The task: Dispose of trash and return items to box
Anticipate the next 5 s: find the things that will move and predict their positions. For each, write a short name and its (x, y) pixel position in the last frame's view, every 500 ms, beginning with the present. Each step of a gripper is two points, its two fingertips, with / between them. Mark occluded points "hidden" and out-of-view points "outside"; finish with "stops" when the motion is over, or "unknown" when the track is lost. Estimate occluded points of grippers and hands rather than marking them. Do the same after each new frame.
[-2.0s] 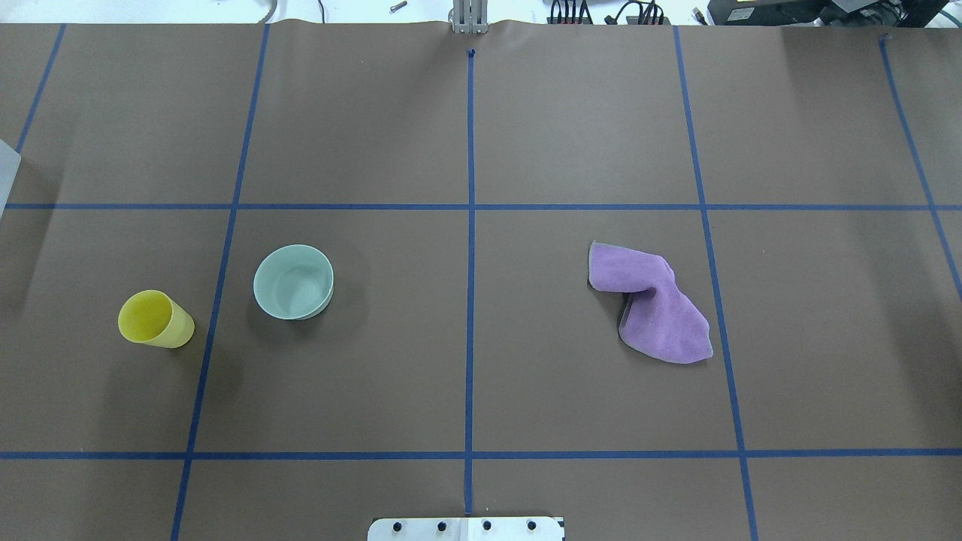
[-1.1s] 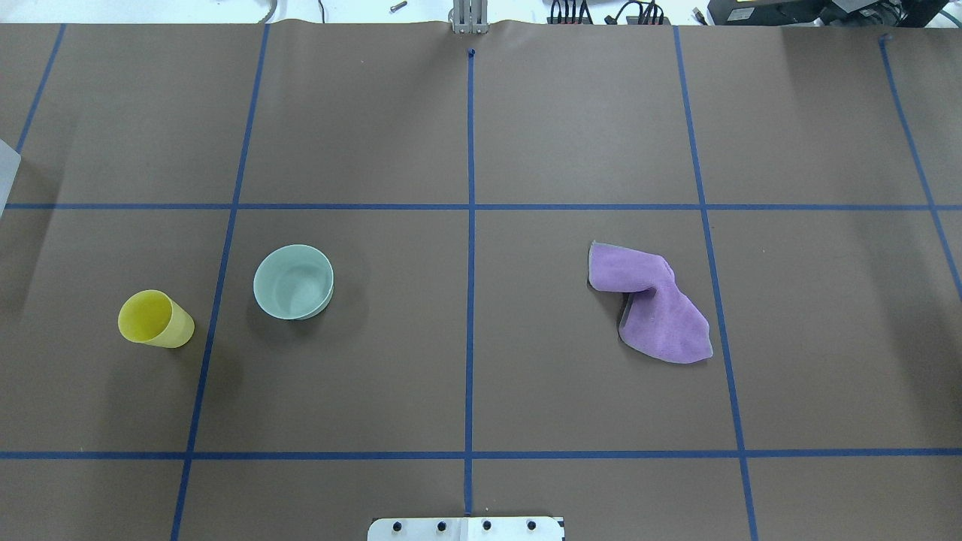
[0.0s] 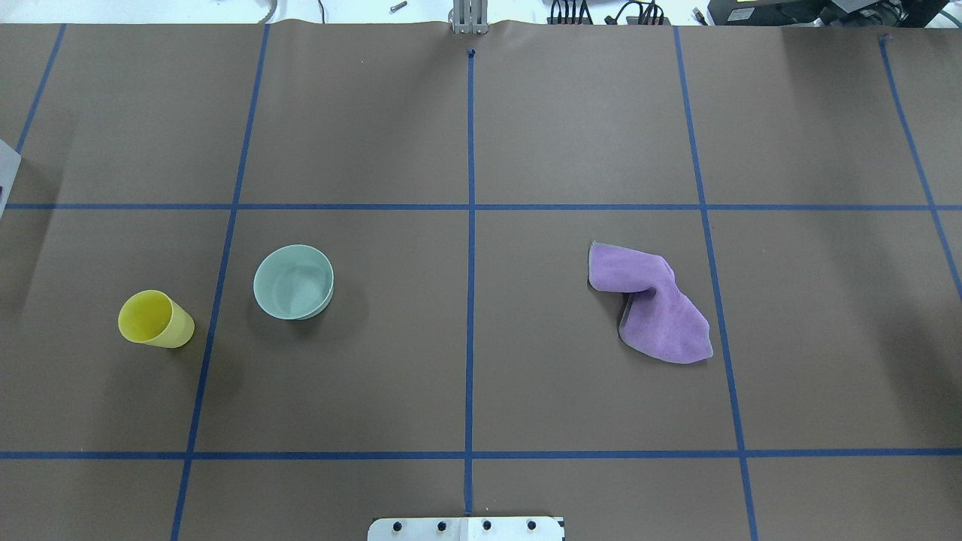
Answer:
pale green bowl: (293, 283) (293, 283) (293, 283) (293, 283) (293, 283) (297, 278) (271, 253) (124, 190) hidden hidden hidden
robot's left gripper: outside (83, 252)/(149, 257) (160, 276)/(223, 279) (215, 272)/(274, 273) (226, 271)/(279, 271) (259, 271)/(282, 270) (246, 260)/(247, 260) (88, 177)/(89, 177) outside outside outside
robot's right gripper: outside outside outside outside outside outside outside (902, 209)/(955, 203) (752, 217)/(810, 213) (682, 262)/(740, 252) (661, 287)/(717, 274)

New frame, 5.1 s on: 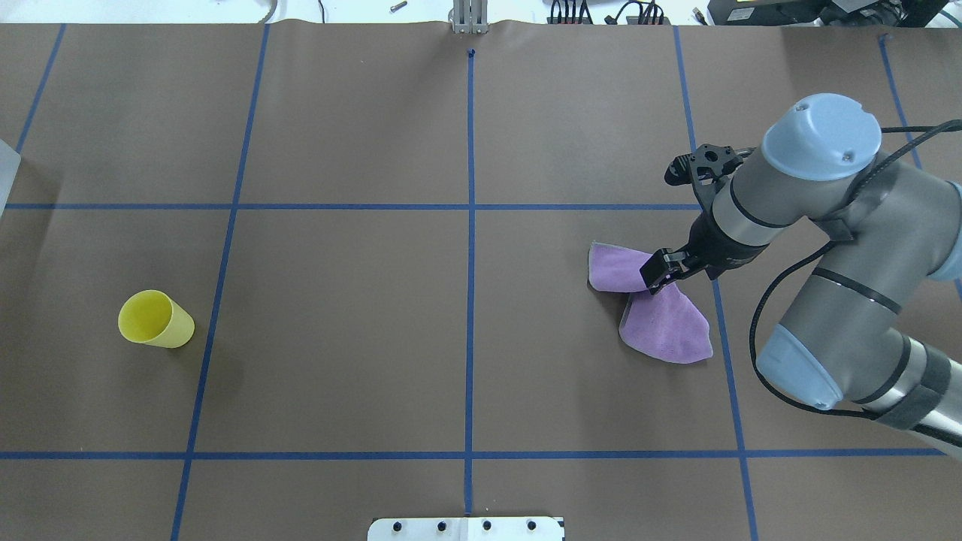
purple cloth: (652, 304) (656, 305) (666, 310) (739, 276) (896, 251) hidden hidden hidden hidden hidden hidden
yellow cup: (155, 320) (155, 320) (155, 320) (155, 320) (155, 320) (155, 320) (155, 320) (155, 320) (155, 320) (156, 320) (135, 302)
robot's left gripper: outside outside outside outside outside/(47, 140) (29, 174)/(77, 171) (56, 215)/(104, 216) (94, 279)/(139, 286) (94, 301)/(137, 308) (114, 314)/(141, 318) (129, 314)/(131, 314)
robot's right gripper: (653, 288)/(706, 274) (636, 280)/(678, 271) (664, 289)/(672, 288) (752, 267)/(753, 267) outside outside outside outside outside outside outside

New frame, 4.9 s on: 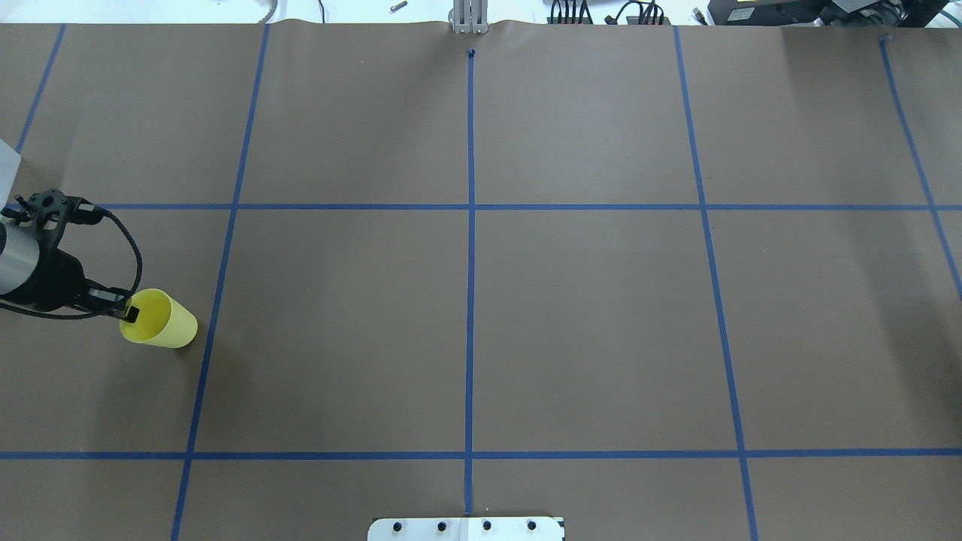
yellow cup: (158, 319) (77, 259) (20, 216) hidden hidden hidden hidden hidden hidden hidden hidden
robot's left gripper: (132, 316)/(133, 316) (78, 276)/(79, 277) outside outside outside outside outside outside outside outside outside
robot's right gripper: outside outside (888, 214)/(943, 208) (847, 220)/(903, 214) (833, 226)/(888, 219) (830, 226)/(886, 220) (829, 227)/(884, 221) (828, 227)/(884, 222) (850, 221)/(907, 217) (960, 218)/outside outside

